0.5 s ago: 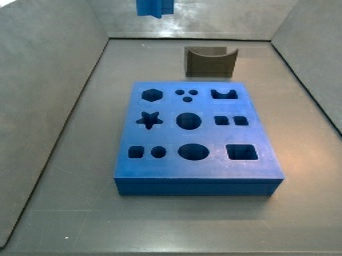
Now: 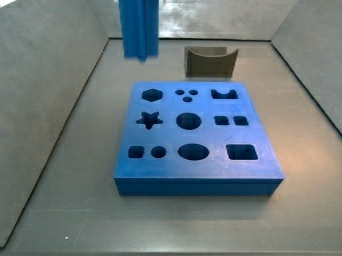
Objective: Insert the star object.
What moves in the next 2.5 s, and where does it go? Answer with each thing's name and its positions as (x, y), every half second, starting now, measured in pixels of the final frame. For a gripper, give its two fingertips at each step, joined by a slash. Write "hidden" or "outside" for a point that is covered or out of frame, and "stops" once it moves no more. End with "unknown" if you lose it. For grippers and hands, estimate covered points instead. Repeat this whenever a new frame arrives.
blue star peg: (140, 29) (142, 50) (144, 71) (146, 92) (148, 99) (150, 105)
robot gripper: outside outside outside (130, 87)/(163, 92) (134, 98)/(164, 103) (137, 110)/(166, 114)

